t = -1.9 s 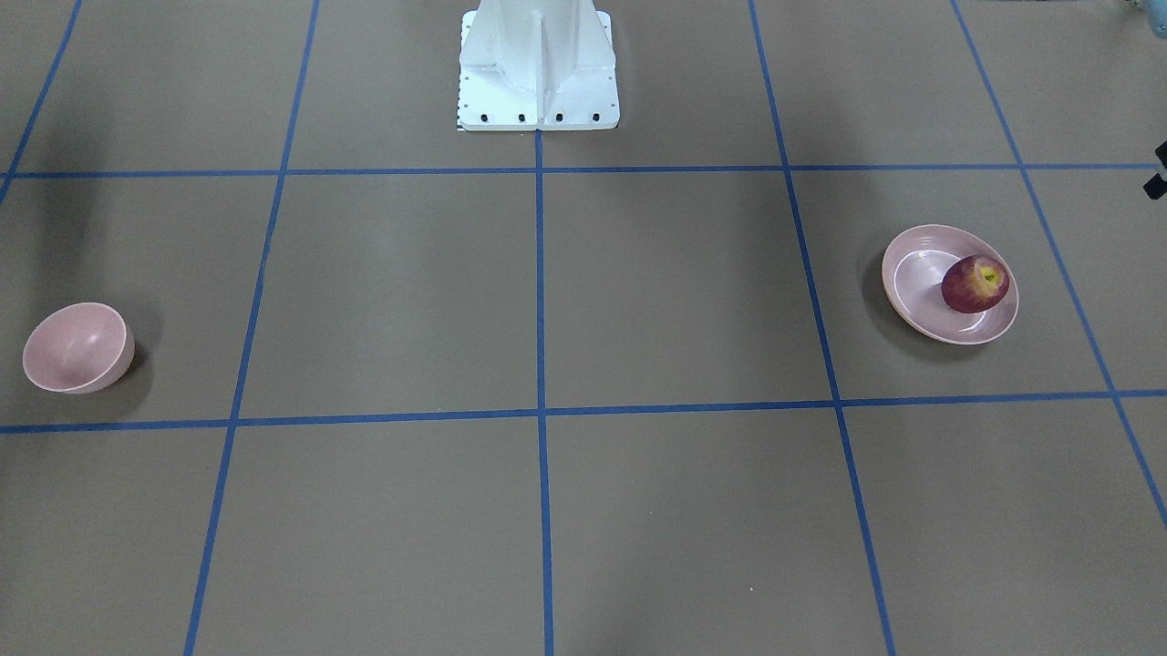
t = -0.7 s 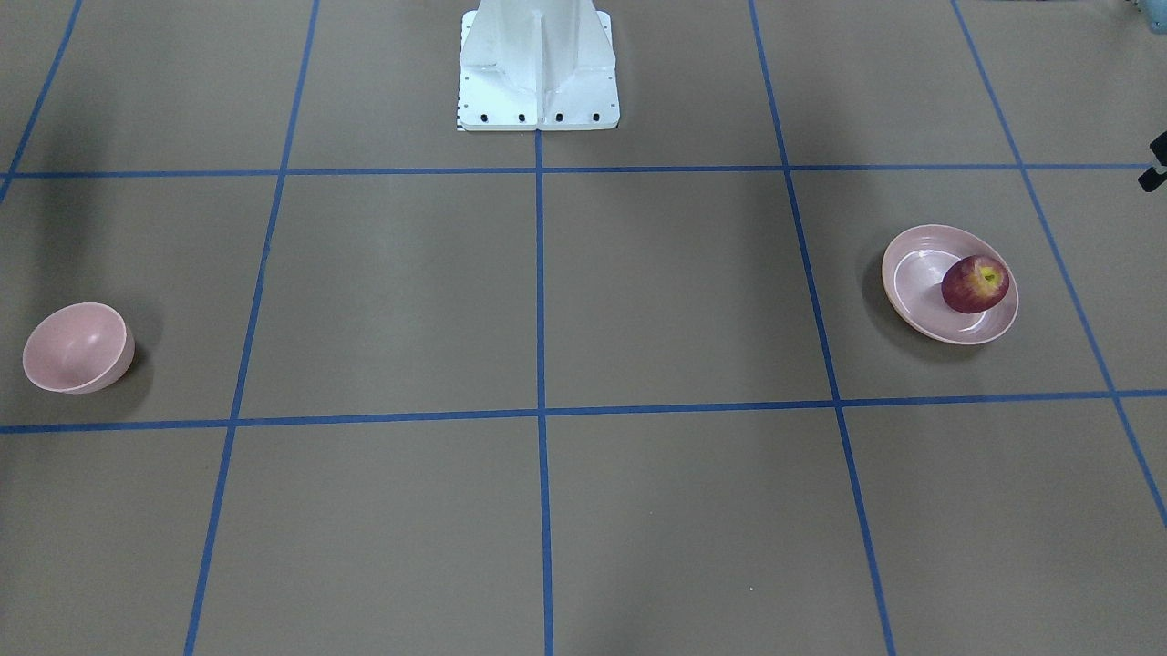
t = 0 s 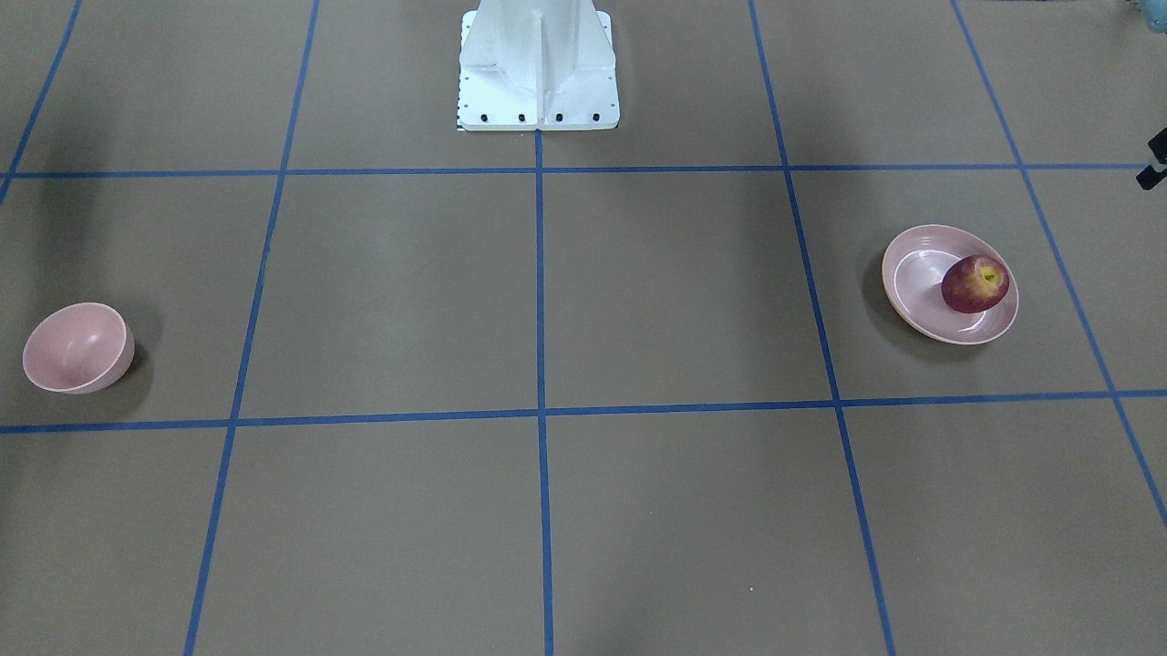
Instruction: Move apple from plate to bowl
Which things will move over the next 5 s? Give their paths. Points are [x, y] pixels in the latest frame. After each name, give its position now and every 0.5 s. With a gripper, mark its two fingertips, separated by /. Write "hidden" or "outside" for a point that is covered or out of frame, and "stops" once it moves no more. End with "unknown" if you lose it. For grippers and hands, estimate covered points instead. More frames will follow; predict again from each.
pink bowl: [78, 348] [78, 348] [78, 348] [78, 348] [78, 348] [80, 347] [84, 345] [102, 339] [165, 321] [334, 312] [469, 330]
robot's right gripper: outside outside outside outside [14, 337]/outside [55, 341]/outside [71, 344]/[18, 353] [59, 344]/[56, 345] [103, 319]/[100, 319] [331, 309]/[328, 309] [471, 341]/[469, 341]

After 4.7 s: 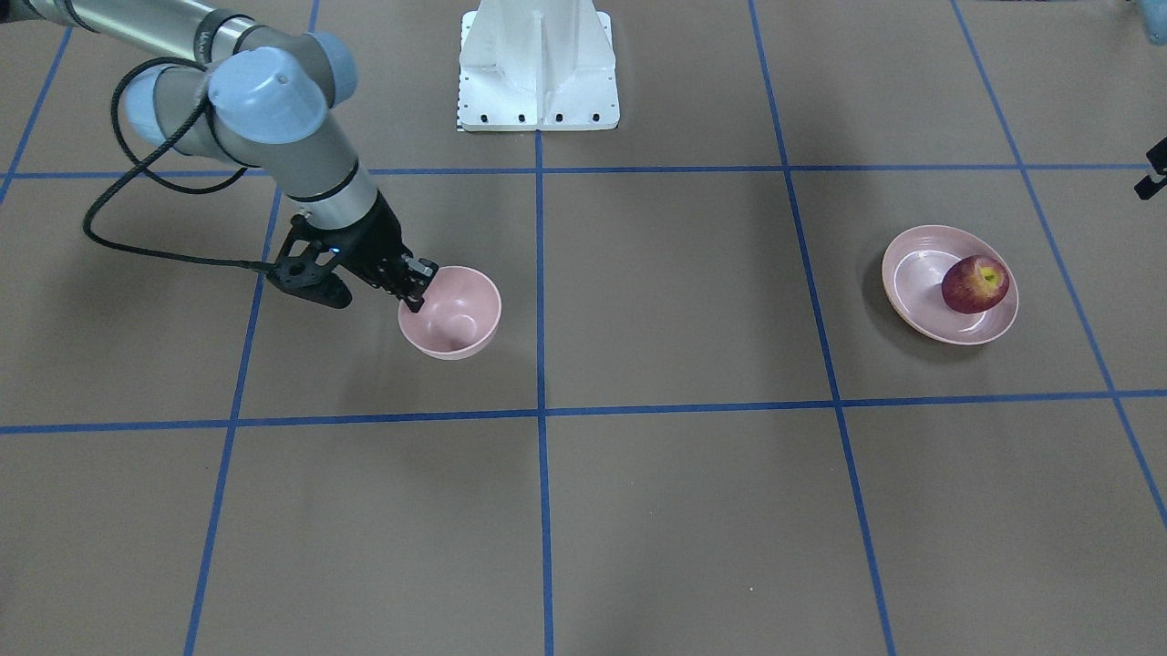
pink bowl: [450, 312] [486, 348] [521, 385] [536, 401] stops
robot's left gripper: outside/[1141, 195] outside/[1141, 197] outside/[1138, 195] outside/[1129, 200] [1128, 239]/[1064, 239] [1070, 256]/[1007, 253] [1056, 271]/[995, 268] [1033, 278]/[973, 274] [1009, 279]/[950, 278] [1007, 282]/[948, 282] [996, 287]/[943, 286]
robot's right gripper: [420, 308]/[418, 307] [500, 374]/[497, 373] [503, 383]/[499, 381] [516, 373]/[483, 360] [335, 329]/[282, 307] [105, 282]/[48, 274] [27, 275]/outside [17, 280]/outside stops

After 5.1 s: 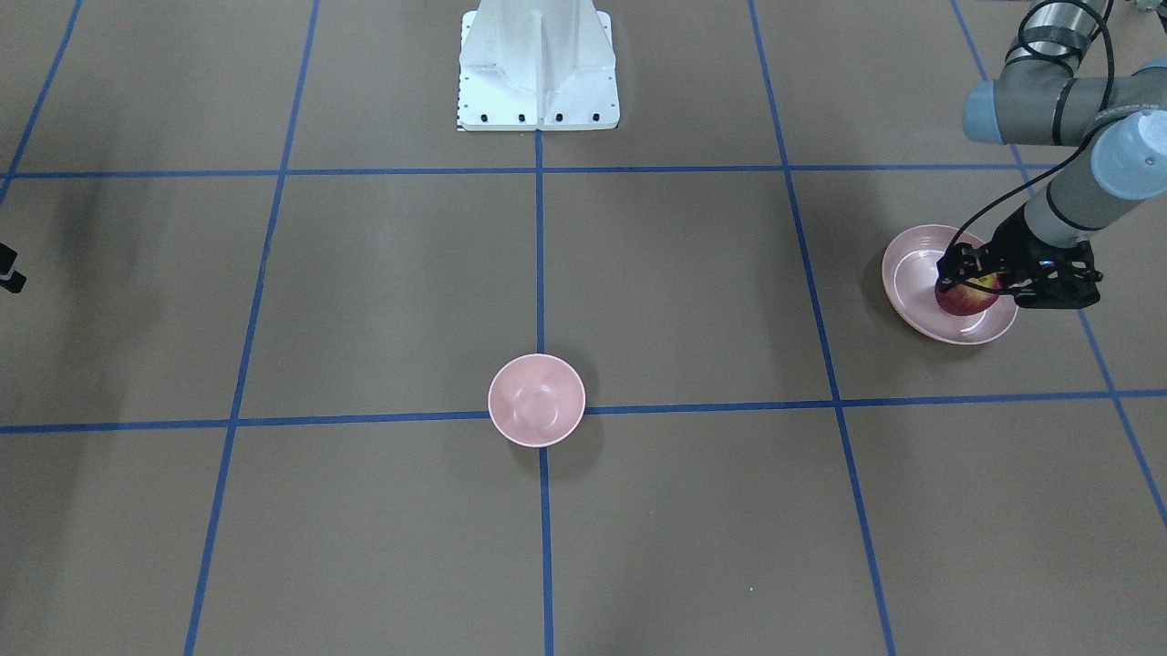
red apple: [968, 286] [854, 294] [740, 302] [637, 319] [565, 358] [524, 385] [532, 394] [538, 402] stops
robot's left gripper: [989, 288]/[940, 286] [925, 273]/[875, 267] [799, 282]/[742, 274] [637, 323]/[577, 315] [541, 375]/[478, 369] [561, 389]/[499, 385] [570, 401]/[509, 403] [572, 398]/[514, 403] [571, 394]/[512, 399] [571, 391]/[503, 396] [631, 356]/[559, 355]

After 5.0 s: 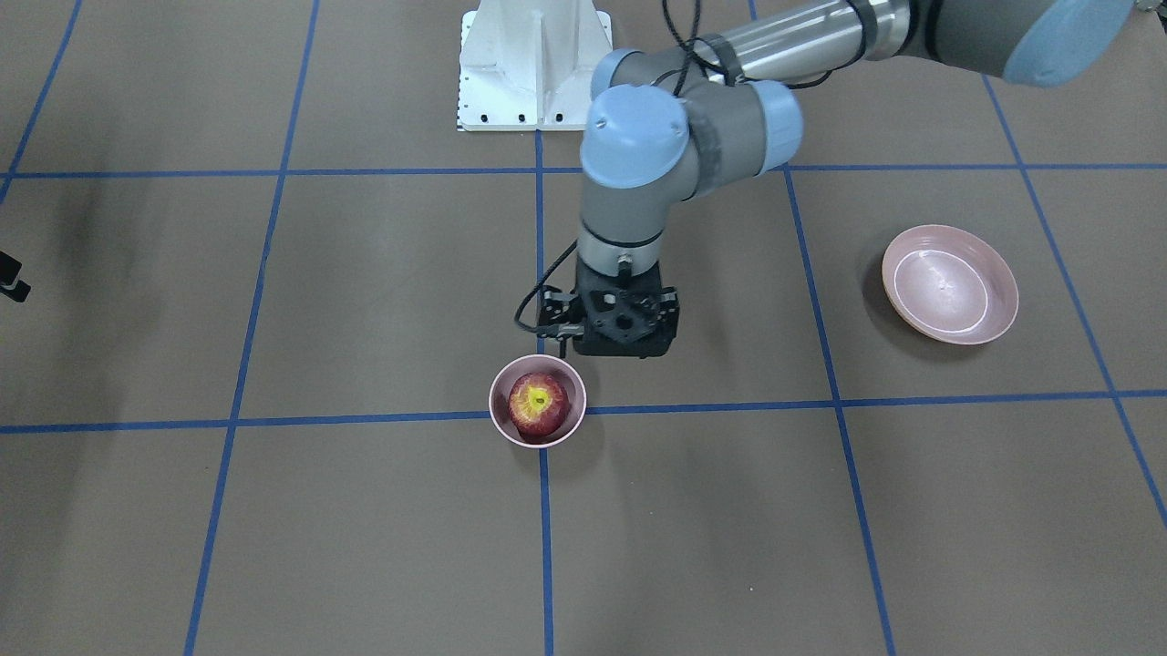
robot's left gripper: [637, 355]/[564, 353] [883, 313]/[808, 297] [1154, 275]/[1074, 257] outside/[1100, 227] [1164, 229]/[1096, 218] stops
robot's right gripper: [22, 291]/outside [23, 292]/outside [9, 285]/outside outside outside outside outside outside stops

